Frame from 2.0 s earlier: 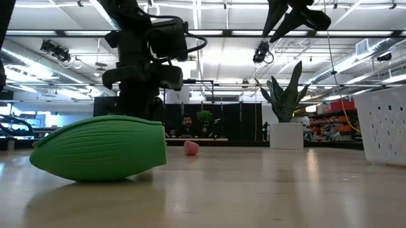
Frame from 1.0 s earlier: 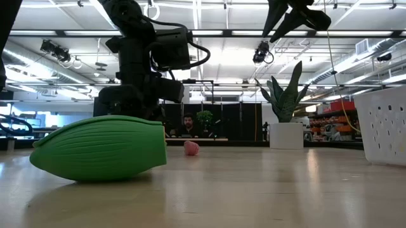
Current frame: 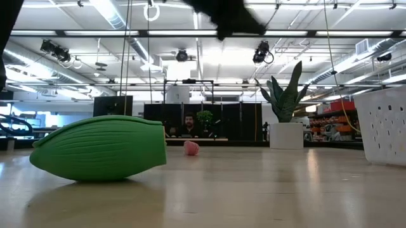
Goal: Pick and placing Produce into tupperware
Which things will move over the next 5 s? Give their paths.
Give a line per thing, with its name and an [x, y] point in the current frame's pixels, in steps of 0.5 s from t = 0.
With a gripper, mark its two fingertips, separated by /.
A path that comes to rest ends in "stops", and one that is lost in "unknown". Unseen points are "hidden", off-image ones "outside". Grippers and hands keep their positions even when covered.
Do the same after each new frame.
small pink toy fruit: [191, 148] [191, 148] [191, 148] [191, 148] [191, 148] [191, 148] [191, 148] [191, 148] [191, 148] [196, 149] [201, 149]
robot's left gripper: [264, 34]/[265, 32] [394, 2]/outside [401, 83]/outside [374, 63]/[395, 44] [221, 77]/[225, 71] [193, 133]/[201, 133] [193, 135]/[201, 135] [191, 136]/[206, 135] [183, 146]/[198, 148] [194, 148]/[210, 148] [194, 148]/[209, 148]
robot's right gripper: outside/[286, 1] [303, 5]/[308, 7] [315, 15]/[321, 15] [315, 16]/[320, 17] [316, 17]/[321, 18] [318, 27]/[323, 28] [328, 54]/[333, 54] stops

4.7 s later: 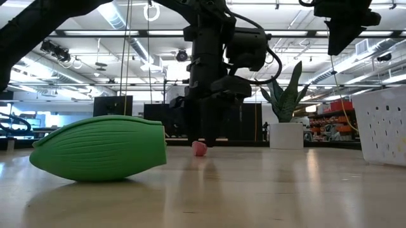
small pink toy fruit: [199, 149] [202, 149] [266, 95] [344, 28] [388, 25] [400, 74] [395, 124] stops
robot's left gripper: [194, 148]/[209, 148] [194, 153]/[209, 154] [210, 153]/[216, 153] [328, 65]/[335, 58] [398, 41]/outside outside [400, 89]/outside [311, 78]/[322, 63] [158, 114]/[156, 111] [75, 123]/[71, 124] [72, 134]/[64, 135]
robot's right gripper: [330, 56]/[335, 56] [330, 56]/[335, 56] [330, 56]/[335, 56] [326, 52]/[331, 50] [324, 46]/[330, 46] [324, 47]/[330, 47] [324, 47]/[330, 47] [324, 47]/[330, 47] [327, 48]/[332, 48] [332, 50]/[337, 49] [332, 50]/[337, 49]

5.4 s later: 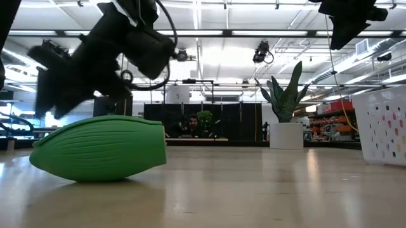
small reddish toy fruit: hidden hidden hidden hidden hidden hidden hidden [164, 127] [209, 70] [300, 19] hidden
robot's left gripper: [56, 119]/[38, 119] [82, 92]/[77, 86] [97, 103]/[99, 99] [85, 125]/[96, 123] [83, 130]/[100, 127] [82, 151]/[101, 150] [85, 153]/[102, 152] [123, 148]/[129, 146] [216, 70]/[218, 65] [292, 9]/[295, 2] outside

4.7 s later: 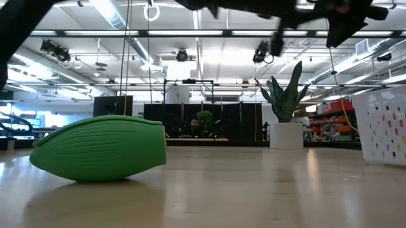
small pink toy fruit: [395, 124] [395, 124] [382, 147] [380, 149] [380, 149] [380, 149] [380, 149] [380, 149] [380, 149] [380, 149] [375, 150]
robot's left gripper: [341, 9]/[345, 1] outside [394, 92]/outside [324, 67]/[337, 49] [224, 67]/[234, 55] [166, 59]/[185, 53] [92, 80]/[107, 79] [114, 21]/[130, 12] [133, 1]/outside outside outside
robot's right gripper: [327, 48]/[333, 47] [327, 47]/[333, 46] [327, 47]/[333, 47] [324, 48]/[328, 49] [302, 12]/[302, 19] [292, 12]/[292, 20] [305, 13]/[300, 24] [321, 27]/[305, 49] [383, 25]/[372, 47] [405, 60]/[405, 61] [389, 94]/[389, 94]

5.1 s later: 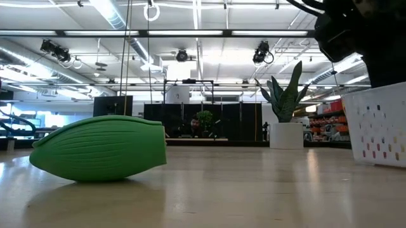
white perforated basket: [378, 125] [372, 114] [365, 103] [354, 106] [342, 119] stops
yellow toy produce: [396, 143] hidden hidden hidden [306, 135] stops
small pink toy fruit: [374, 150] [356, 146] [337, 142] [326, 143] [325, 148] stops
robot's left gripper: outside outside outside outside outside outside outside outside [36, 49]/[63, 44] [32, 118]/[52, 111] [100, 111]/[117, 100]
robot's right gripper: [381, 93]/[382, 93] [345, 99]/[345, 99] [345, 122]/[345, 122] [291, 119]/[291, 119] [247, 80]/[247, 80] outside outside outside outside/[230, 12] outside/[229, 15] outside/[224, 18]

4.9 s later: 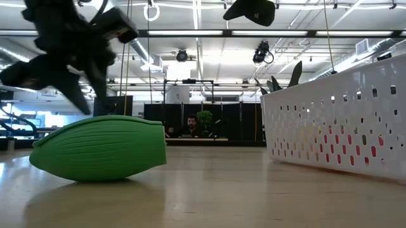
red toy strawberry: hidden hidden hidden hidden hidden hidden hidden [250, 20] [317, 34] [353, 91] [377, 156]
robot's left gripper: [87, 115]/[103, 106] [91, 133]/[116, 120] [96, 146]/[121, 132] [85, 150]/[110, 138] [82, 163]/[108, 152] [88, 163]/[105, 155] [126, 143]/[127, 142] [241, 32]/[241, 32] [308, 48]/[309, 47] [370, 57]/[375, 49] [344, 53]/[355, 30]
robot's right gripper: outside/[224, 18] outside/[224, 17] outside/[224, 17] outside/[224, 17] outside/[224, 17] outside/[224, 17] outside/[224, 17] outside outside outside outside

